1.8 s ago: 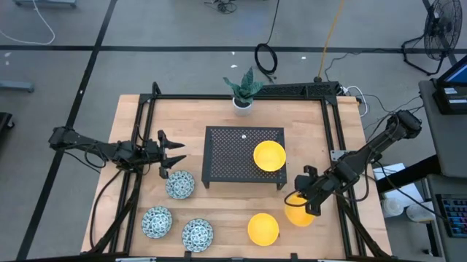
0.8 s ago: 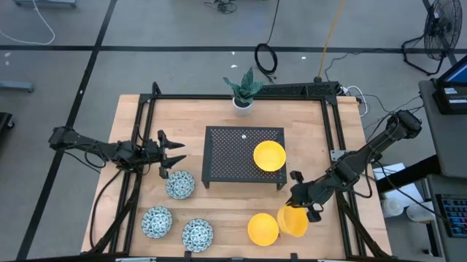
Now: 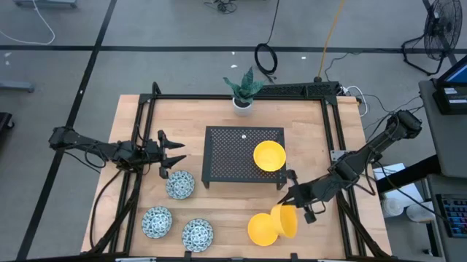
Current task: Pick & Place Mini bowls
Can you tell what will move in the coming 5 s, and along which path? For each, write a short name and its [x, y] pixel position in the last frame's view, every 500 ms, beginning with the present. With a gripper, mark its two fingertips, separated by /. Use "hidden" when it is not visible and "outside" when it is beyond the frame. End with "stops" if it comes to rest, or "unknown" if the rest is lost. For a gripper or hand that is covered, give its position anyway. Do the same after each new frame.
yellow mini bowl: [284, 221] [280, 221] [274, 214] [267, 205] [263, 194] [266, 178] [268, 155] [268, 145] [272, 150] stops
robot's right gripper: [278, 204]/[278, 204] [274, 205]/[274, 205] [270, 198]/[270, 198] [265, 188]/[265, 188] [260, 176]/[260, 176] [267, 159]/[267, 159] [274, 135]/[274, 135] [271, 127]/[271, 127] [275, 139]/[275, 139] stops

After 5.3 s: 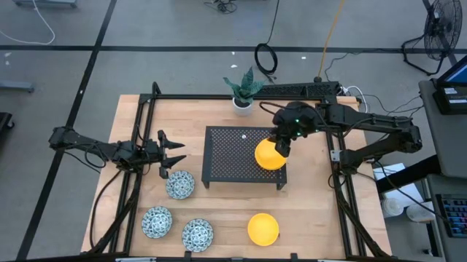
yellow mini bowl: [263, 229] [263, 229] [263, 229] [263, 229] [263, 229] [265, 229] [269, 229] [272, 229] [280, 225] [288, 219] [288, 219]
robot's right gripper: [268, 139]/[270, 134] [264, 144]/[265, 138] [264, 148]/[265, 142] [267, 166]/[265, 161] [278, 205]/[273, 199] [280, 242]/[272, 229] [275, 226]/[276, 214] [279, 228]/[281, 218] [294, 209]/[296, 201] stops

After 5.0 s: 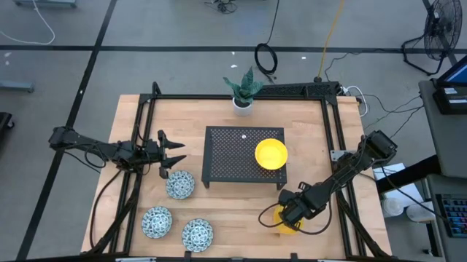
yellow mini bowl: [288, 219] [288, 219] [288, 220] [288, 222] [286, 228] [276, 233] [267, 236] [273, 233] [290, 226] [311, 226] [331, 239]
robot's right gripper: [293, 209]/[295, 204] [294, 208]/[295, 205] [293, 209]/[294, 206] [293, 208]/[293, 207] [285, 212]/[285, 212] [271, 218]/[271, 218] [260, 220]/[260, 220] [254, 221]/[254, 221] [269, 209]/[269, 209] [297, 211]/[297, 211] [315, 230]/[315, 230]

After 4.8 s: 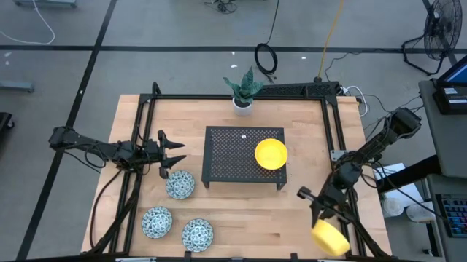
yellow mini bowl: [331, 238] [332, 239] [305, 215] [280, 178] [271, 151] [272, 150] [271, 151] stops
robot's right gripper: [313, 228]/[313, 227] [315, 230]/[315, 230] [297, 211]/[297, 211] [273, 167]/[273, 167] [275, 131]/[275, 131] [274, 142]/[274, 142] [274, 140]/[274, 139] [269, 138]/[270, 132] [252, 149]/[252, 149] [265, 144]/[265, 144] [292, 162]/[292, 162]

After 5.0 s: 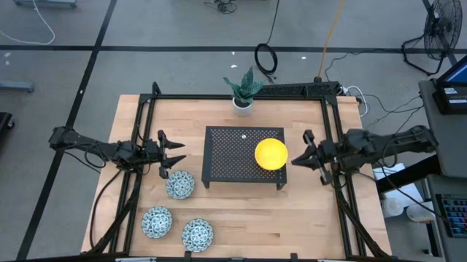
blue-and-white patterned bowl: [180, 185] [180, 185] [180, 185] [180, 185] [180, 185] [180, 185] [180, 185] [187, 186] [186, 185] [188, 186] [189, 187]
robot's left gripper: [185, 146]/[186, 156] [184, 144]/[185, 154] [184, 145]/[183, 154] [186, 141]/[188, 150] [176, 161]/[182, 168] [174, 169]/[180, 176] [177, 169]/[181, 176] [183, 173]/[183, 174] [181, 169]/[184, 174] [182, 172]/[183, 174] [182, 176]/[182, 176]
robot's right gripper: [292, 162]/[292, 162] [293, 167]/[293, 167] [291, 143]/[291, 143] [290, 144]/[290, 144] [289, 139]/[289, 139] stops

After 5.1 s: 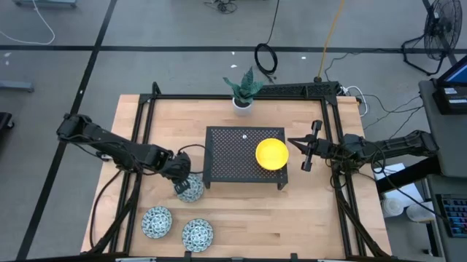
blue-and-white patterned bowl: [189, 188] [184, 176] [188, 165] [206, 154] [221, 146] stops
robot's left gripper: [181, 176]/[181, 176] [175, 168]/[175, 168] [180, 137]/[181, 138] [205, 129]/[205, 129] [218, 137]/[218, 138] [219, 135]/[219, 136] [220, 131]/[221, 134] [201, 123]/[206, 132] [177, 143]/[185, 152] [189, 183]/[194, 193] [204, 208]/[205, 219]

